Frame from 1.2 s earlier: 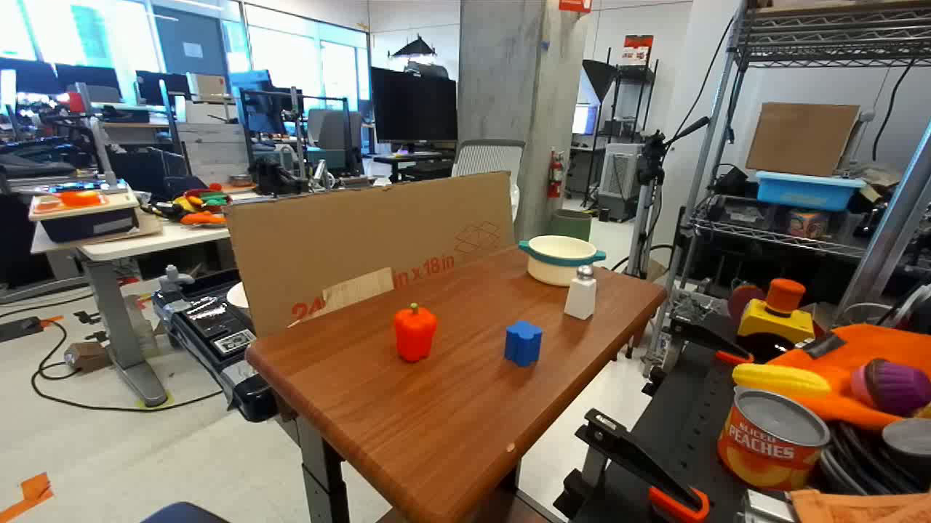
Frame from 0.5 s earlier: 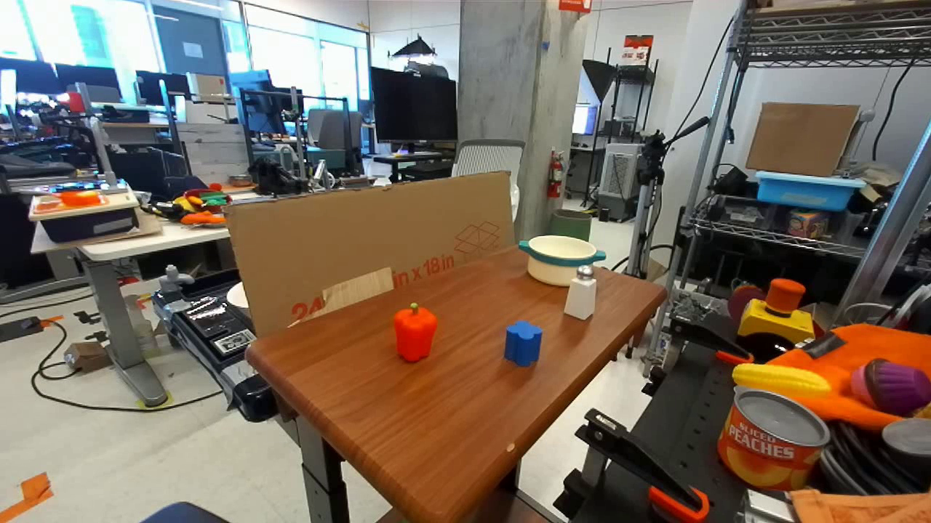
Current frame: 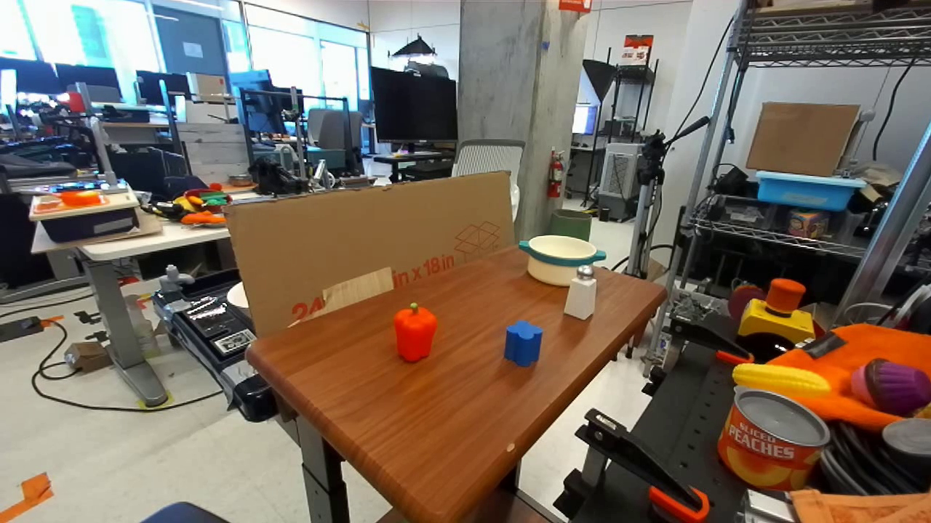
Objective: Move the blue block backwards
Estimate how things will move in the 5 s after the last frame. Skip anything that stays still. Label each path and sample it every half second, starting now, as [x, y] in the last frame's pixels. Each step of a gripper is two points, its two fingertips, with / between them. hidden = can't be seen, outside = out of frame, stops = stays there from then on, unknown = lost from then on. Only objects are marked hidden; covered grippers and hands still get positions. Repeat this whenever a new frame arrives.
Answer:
blue block: [524, 343] [524, 343] [524, 343] [524, 343] [524, 343] [524, 343] [520, 341] [501, 280] [485, 208] [479, 243] [475, 278]
gripper: [894, 7]/outside [736, 117]/[709, 106] [657, 210]/[616, 223] [611, 270]/[565, 290] [575, 302]/[527, 326] [554, 320]/[505, 345] [532, 341]/[503, 357] [513, 299]/[489, 306] [493, 198]/[469, 198] [490, 247]/[469, 249] [485, 283]/[463, 286]

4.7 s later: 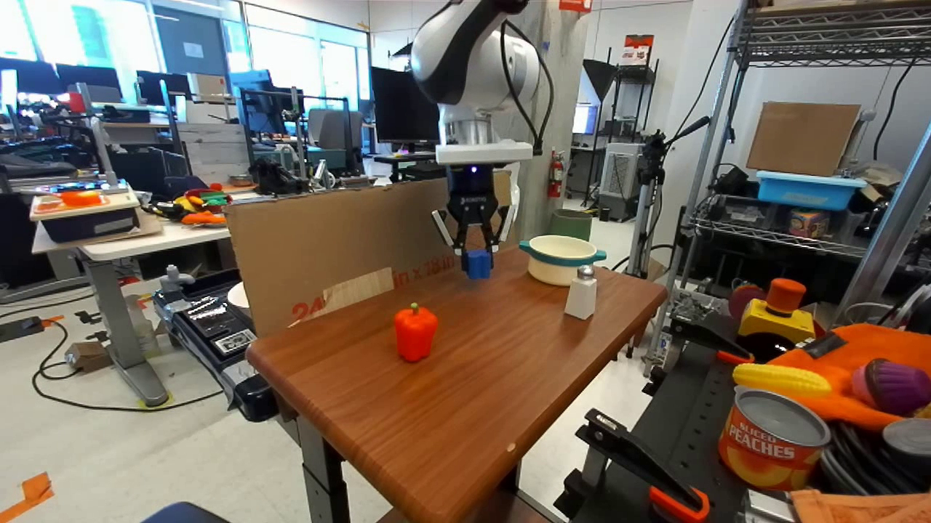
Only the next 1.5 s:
gripper: [488, 268]/[467, 270] [485, 282]/[462, 286] [497, 255]/[447, 264] [500, 247]/[448, 256]

